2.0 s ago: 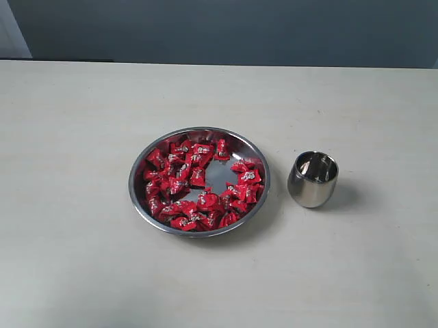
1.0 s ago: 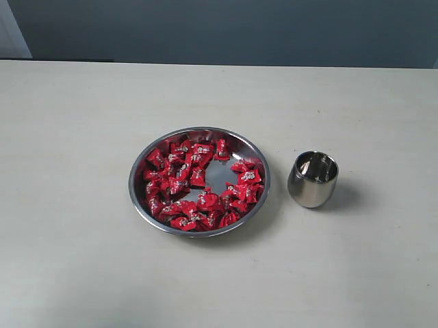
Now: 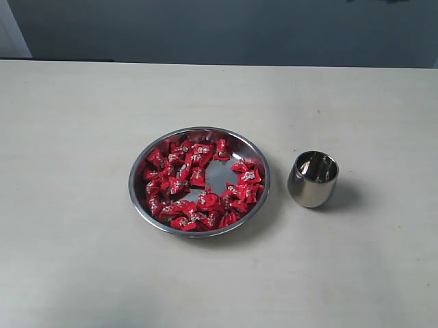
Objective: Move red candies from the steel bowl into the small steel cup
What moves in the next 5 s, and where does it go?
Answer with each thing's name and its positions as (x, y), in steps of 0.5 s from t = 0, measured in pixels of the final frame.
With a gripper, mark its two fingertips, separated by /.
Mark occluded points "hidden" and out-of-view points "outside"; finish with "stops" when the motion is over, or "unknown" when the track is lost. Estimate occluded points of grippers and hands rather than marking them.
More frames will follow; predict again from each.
red wrapped candy: (222, 150) (222, 150) (222, 150) (222, 150) (222, 150) (221, 149) (220, 134) (238, 99) (293, 139) (316, 148) hidden
robot's right gripper: (386, 1)/(386, 1) (205, 113)/(211, 109) (204, 139)/(224, 131) (205, 149)/(226, 142) (208, 147)/(221, 143) (209, 151)/(221, 147) (213, 133)/(213, 133) (237, 78)/(238, 78) (297, 138)/(297, 137) (318, 138)/(321, 137) (269, 136)/(290, 129)

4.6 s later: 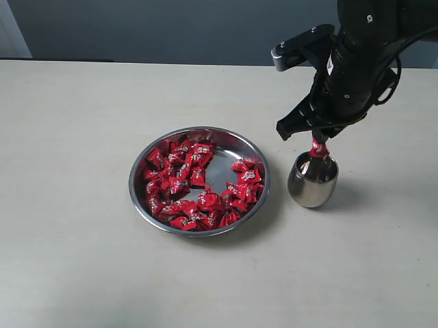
red wrapped candy: (198, 177) (198, 177) (198, 177) (198, 177) (201, 172) (219, 146) (237, 119) (260, 106) (300, 141) (310, 169) (311, 179)
robot's right gripper: (314, 140)/(325, 135) (230, 132)/(250, 127) (193, 165)/(218, 157) (181, 180)/(203, 168) (190, 182)/(204, 172) (184, 188)/(198, 177) (191, 162)/(199, 156) (268, 110)/(278, 105) (300, 147)/(310, 143) (306, 162)/(320, 156) (267, 145)/(290, 140)

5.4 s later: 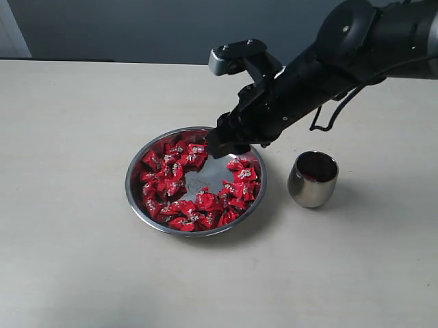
red wrapped candy: (224, 197) hidden hidden hidden (216, 187) (219, 189) (223, 193) (221, 177) (219, 187) (213, 183) hidden
red wrapped candy: (210, 202) (210, 202) hidden hidden (194, 175) stops
robot's right gripper: (207, 154)/(227, 145) (204, 204)/(224, 194) (209, 201)/(213, 199) (205, 167)/(207, 166) (201, 174)/(219, 165) (201, 172)/(220, 164) (205, 191)/(222, 182) (206, 172)/(215, 168) (203, 177)/(218, 170) (204, 171)/(221, 163) (194, 184)/(210, 173)

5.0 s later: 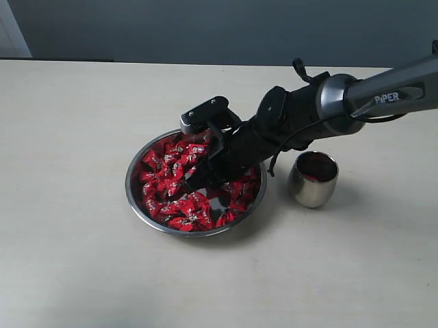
red wrapped candy: hidden hidden (281, 122) (318, 165) (322, 177) stops
red wrapped candy: (195, 173) (196, 172) (196, 172) (196, 172) (196, 172) (196, 172) (196, 172) (192, 167) (229, 128) (287, 131) (309, 159)
robot's right gripper: (194, 184)/(210, 173) (195, 150)/(196, 150) (271, 117)/(271, 117) (302, 153)/(309, 150) (255, 140)/(274, 134) (192, 154)/(215, 143) (183, 172)/(205, 162) (192, 170)/(194, 169) (201, 113)/(203, 113) (293, 139)/(295, 138) (313, 153)/(314, 152)

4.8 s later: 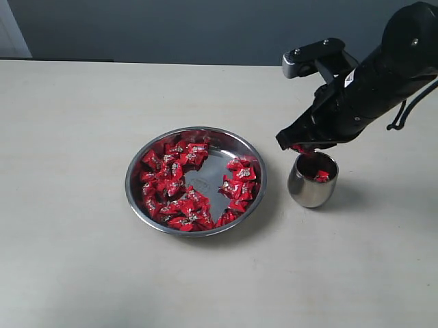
red wrapped candy: (302, 148) (318, 176) stops
red wrapped candy: (196, 197) (196, 197) (196, 197) (196, 197) (197, 198) (197, 183) (253, 142) (307, 140) (311, 164) (306, 172) (306, 172)
robot's right gripper: (300, 146)/(302, 145) (304, 160)/(326, 150) (212, 154)/(231, 147) (178, 176)/(195, 167) (183, 197)/(199, 188) (187, 194)/(196, 189) (217, 127)/(227, 123) (303, 141)/(314, 137) (306, 156)/(320, 151) (267, 142)/(289, 139) (181, 147)/(201, 139)

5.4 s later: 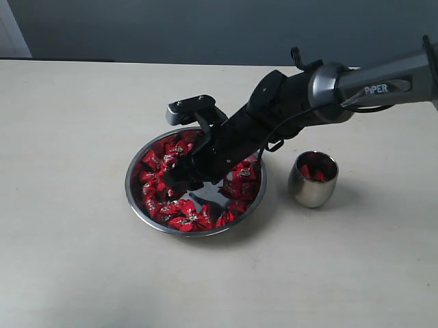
red wrapped candy: (175, 187) (174, 189) hidden (313, 140) (313, 150) (313, 160) (313, 169) stops
red wrapped candy: hidden hidden (182, 178) (182, 178) (182, 178) (182, 178) (182, 178) (182, 178) (184, 161) (186, 143) (188, 133)
robot's right gripper: (168, 188)/(187, 180) (166, 193)/(179, 188) (188, 148)/(189, 148) (314, 140)/(314, 140) (313, 154)/(327, 150) (253, 128)/(272, 125) (181, 157)/(208, 150) (171, 173)/(196, 168) (166, 176)/(192, 171) (169, 174)/(170, 174) (231, 83)/(232, 83)

